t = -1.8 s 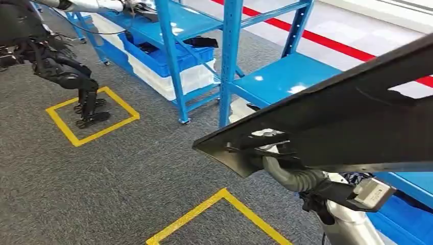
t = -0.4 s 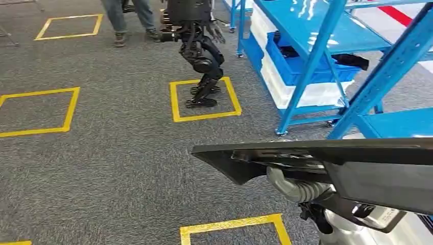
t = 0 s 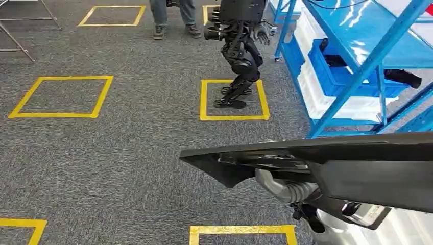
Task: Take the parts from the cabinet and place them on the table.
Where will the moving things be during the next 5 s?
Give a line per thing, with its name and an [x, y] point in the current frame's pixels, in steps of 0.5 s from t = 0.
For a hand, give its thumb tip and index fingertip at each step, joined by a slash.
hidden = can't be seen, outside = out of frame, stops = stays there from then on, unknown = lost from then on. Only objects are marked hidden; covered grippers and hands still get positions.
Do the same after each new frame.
black plastic license plate holder: [345, 169] [345, 173] [342, 166] [345, 162] [345, 159] [348, 158] [348, 158] [349, 155] [350, 151] [352, 146] [352, 145]
right five-fingered robot hand: [258, 171]/[262, 145] [255, 173]/[260, 147] [251, 169]/[253, 143] [255, 169]/[255, 143] [257, 169]/[257, 143] [258, 169]/[259, 143] [259, 168]/[260, 142] [260, 167]/[260, 141] [261, 163]/[263, 139] [262, 160]/[266, 137] [262, 159]/[266, 136]

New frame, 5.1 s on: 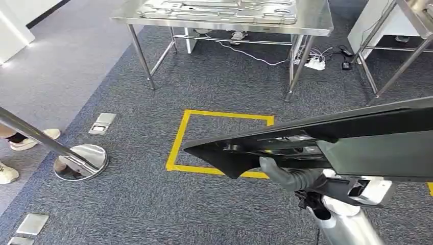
black plastic license plate holder: [352, 145] [353, 146] [359, 142] [359, 144] [359, 146] [359, 144] [359, 145] [357, 143] [357, 136] [357, 129] [353, 126]
right five-fingered robot hand: [262, 159]/[266, 136] [263, 159]/[267, 136] [270, 156]/[274, 133] [270, 157]/[274, 134] [269, 158]/[273, 135] [268, 156]/[273, 134] [269, 157]/[273, 134] [267, 156]/[271, 133] [268, 154]/[273, 131] [269, 151]/[274, 129] [265, 148]/[270, 126]

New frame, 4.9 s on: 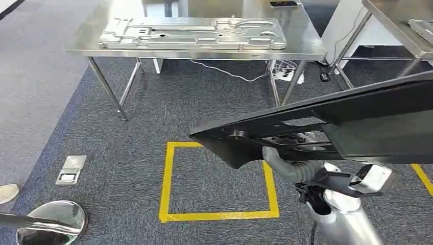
black plastic license plate holder: [353, 126] [354, 125] [356, 127] [357, 129] [359, 132] [359, 133] stops

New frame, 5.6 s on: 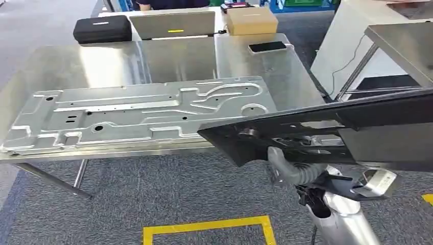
black plastic license plate holder: [359, 133] [357, 133] [355, 133] [344, 134] [311, 66] [190, 48] [101, 80] [138, 103] [194, 90] [159, 92] [125, 104]
right five-fingered robot hand: [270, 148]/[275, 127] [267, 148]/[273, 126] [265, 148]/[270, 126] [252, 149]/[257, 126] [221, 116]/[223, 98] [182, 108]/[177, 92] [174, 113]/[168, 96] [216, 112]/[217, 93] [248, 110]/[256, 90] [234, 114]/[238, 96] [215, 123]/[216, 105]

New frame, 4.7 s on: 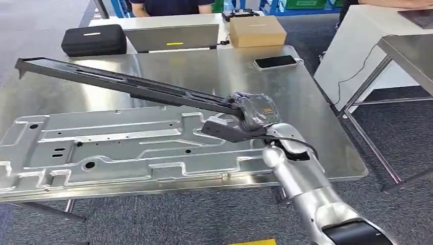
black plastic license plate holder: [139, 88] [116, 114] [122, 148] [118, 148] [123, 148] [124, 148] [125, 148] [121, 145] [117, 143] [122, 133] [133, 118]
right five-fingered robot hand: [225, 114]/[227, 98] [208, 129]/[208, 109] [193, 141]/[191, 114] [189, 147]/[187, 116] [215, 135]/[216, 102] [247, 122]/[237, 83] [432, 129]/[423, 30] [432, 148]/[427, 50] [432, 168]/[431, 70] [420, 181]/[412, 91] [397, 189]/[376, 112]

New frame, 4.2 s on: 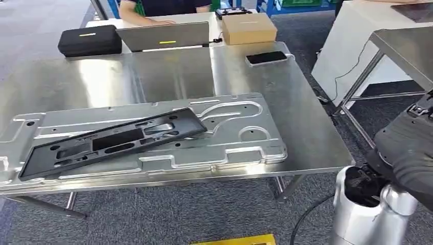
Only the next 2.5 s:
black plastic license plate holder: [116, 142] [126, 127] [137, 112] [150, 96] [145, 85] [155, 74]
right five-fingered robot hand: [432, 176]/[432, 78] [411, 184]/[397, 99] [388, 192]/[362, 120] [349, 194]/[317, 143] [297, 214]/[279, 182] [288, 240]/[273, 217]

